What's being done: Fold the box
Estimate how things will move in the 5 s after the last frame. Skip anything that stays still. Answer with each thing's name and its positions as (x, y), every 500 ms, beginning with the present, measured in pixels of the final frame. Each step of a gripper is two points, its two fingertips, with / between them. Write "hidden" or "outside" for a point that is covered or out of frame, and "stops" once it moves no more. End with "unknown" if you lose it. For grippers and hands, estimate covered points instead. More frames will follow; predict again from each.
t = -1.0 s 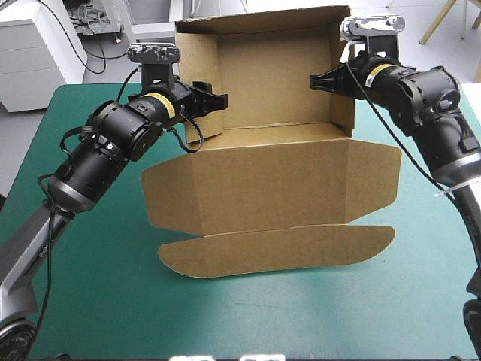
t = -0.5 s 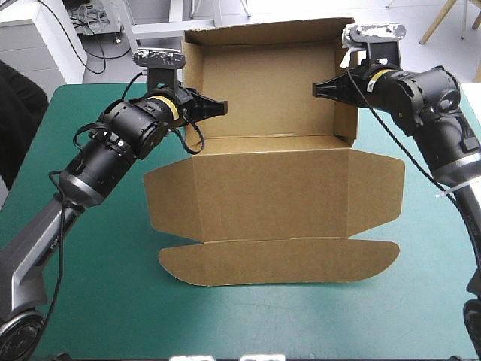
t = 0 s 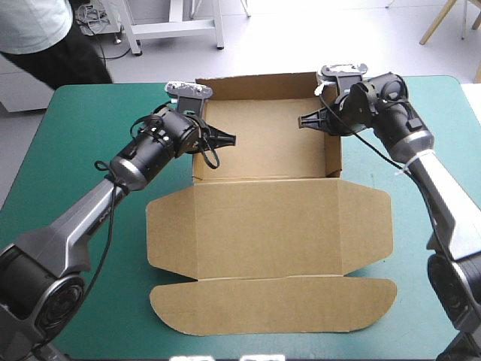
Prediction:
brown cardboard box: (270, 206) (268, 233) (268, 235) (268, 236) (268, 237) (268, 237) (268, 237) (268, 237) (268, 239) (314, 219) (364, 203)
left gripper: (198, 137)/(203, 138) (204, 164)/(210, 166) (199, 161)/(216, 166) (193, 158)/(222, 165) (172, 148)/(204, 158) (127, 174)/(150, 185) (102, 236)/(113, 243) (100, 263)/(107, 268) stops
right gripper: (327, 124)/(333, 123) (317, 152)/(323, 151) (311, 158)/(328, 155) (305, 163)/(334, 157) (310, 152)/(343, 146) (318, 140)/(350, 134) (308, 150)/(341, 143) (307, 158)/(324, 155) (311, 158)/(317, 156) (365, 138)/(371, 138) (420, 130)/(427, 133)

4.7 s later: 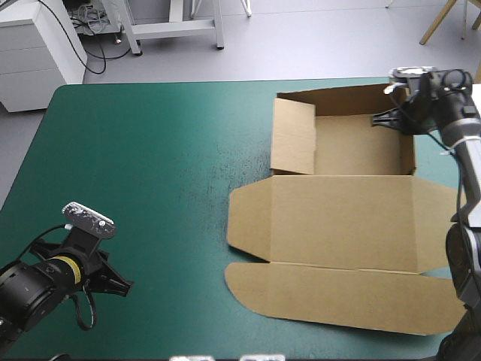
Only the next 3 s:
brown cardboard box: (346, 206) (376, 201) (406, 195) (412, 194) stops
left gripper: (99, 264)/(106, 269) (101, 263)/(107, 267) (102, 261)/(109, 266) (102, 261)/(109, 265) (103, 263)/(109, 267) (103, 267)/(110, 271) (90, 285)/(98, 289)
right gripper: (401, 126)/(407, 126) (433, 133)/(441, 138) (465, 140)/(475, 150) (476, 136)/(479, 147) (459, 139)/(463, 147) (414, 156)/(419, 155) (394, 231)/(400, 227)

